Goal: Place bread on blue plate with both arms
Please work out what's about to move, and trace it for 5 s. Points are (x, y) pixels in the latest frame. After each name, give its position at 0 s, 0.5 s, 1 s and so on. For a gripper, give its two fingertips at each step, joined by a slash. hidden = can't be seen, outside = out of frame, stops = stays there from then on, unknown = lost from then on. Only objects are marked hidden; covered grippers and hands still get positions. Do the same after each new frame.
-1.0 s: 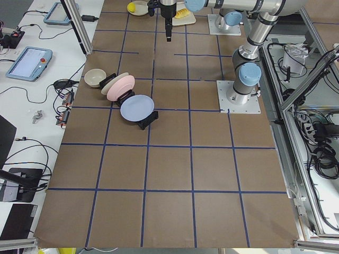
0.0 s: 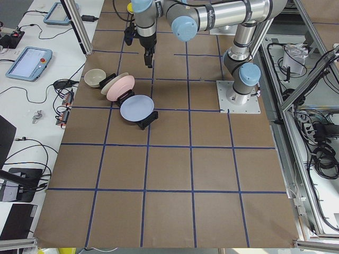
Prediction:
blue plate: (137, 108) (137, 108) (137, 108) (137, 108) (137, 107) (137, 106) (142, 95) (147, 84) (152, 73) (152, 63) (153, 53)
yellow bread: hidden (181, 13) (181, 13) (181, 13) (181, 13) (181, 13) (182, 11) (182, 9) (182, 6) hidden hidden
left gripper: (150, 68)/(147, 65) (134, 102)/(130, 100) (131, 114)/(128, 111) (130, 122)/(128, 119) (129, 124)/(127, 121) (127, 121)/(126, 119) (131, 110)/(129, 108) (135, 99)/(133, 97) (139, 87)/(137, 86) (141, 76)/(140, 74) (144, 65)/(143, 63)

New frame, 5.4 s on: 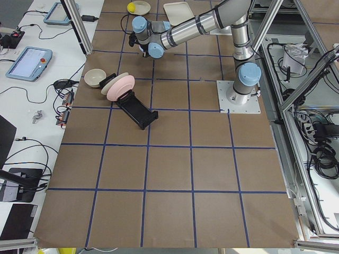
yellow bread: hidden hidden hidden hidden (168, 26) (159, 39) (155, 46) (154, 49) (154, 52) stops
left gripper: (146, 57)/(145, 55) (148, 59)/(146, 57) (151, 55)/(149, 53) (154, 51)/(152, 48) (157, 46)/(155, 44) (159, 43)/(157, 41) (160, 42)/(159, 40) stops
right gripper: outside outside outside outside (168, 27)/(166, 23) (158, 40)/(157, 37) outside outside outside outside outside

